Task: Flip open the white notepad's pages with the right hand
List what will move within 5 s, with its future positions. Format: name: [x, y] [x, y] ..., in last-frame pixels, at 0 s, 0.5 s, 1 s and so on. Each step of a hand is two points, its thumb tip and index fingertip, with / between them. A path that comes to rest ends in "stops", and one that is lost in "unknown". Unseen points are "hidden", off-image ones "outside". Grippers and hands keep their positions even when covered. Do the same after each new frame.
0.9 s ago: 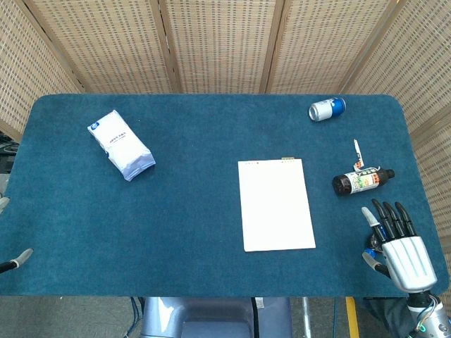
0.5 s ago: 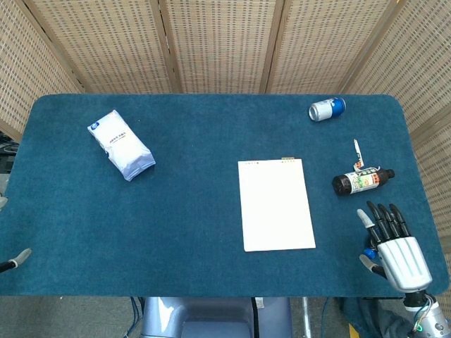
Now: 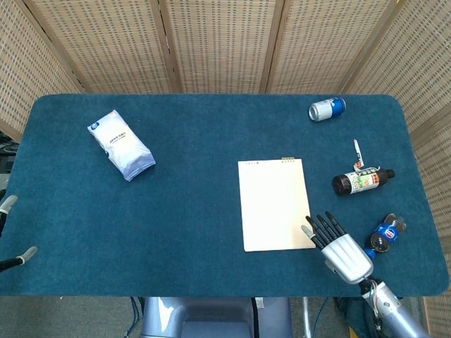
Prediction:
white notepad: [276, 204] [276, 204] [276, 204] [276, 204] [275, 203] [270, 196] [265, 188] [262, 183] [261, 184] [262, 191] [264, 214]
right robot hand: [326, 262]/[303, 227] [311, 252]/[291, 227] [304, 247]/[284, 227] [300, 245]/[281, 225] [297, 243]/[279, 222] [293, 237]/[276, 213] [285, 227]/[268, 200] [278, 214]/[261, 186] [278, 211]/[264, 186] [285, 219]/[275, 201] [291, 238]/[285, 223]

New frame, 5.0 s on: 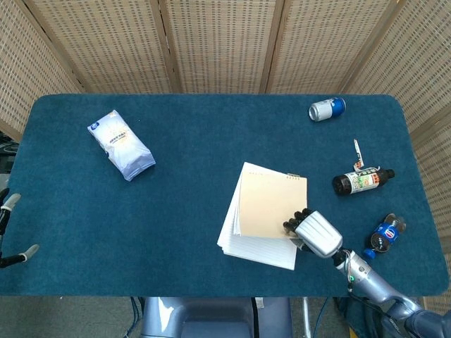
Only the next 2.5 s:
white notepad: [264, 216] [259, 240] [261, 233] [273, 210] [278, 197] [276, 199]
left robot hand: [38, 246]/[20, 195] [38, 246]/[20, 194] [40, 244]/[22, 193] [43, 239]/[26, 189] [45, 236]/[30, 186] [46, 235]/[31, 185]
right robot hand: [291, 239]/[285, 225] [291, 258]/[284, 246] [294, 198]/[291, 182] [318, 170]/[321, 137] [336, 150]/[343, 105] [340, 146]/[349, 97]

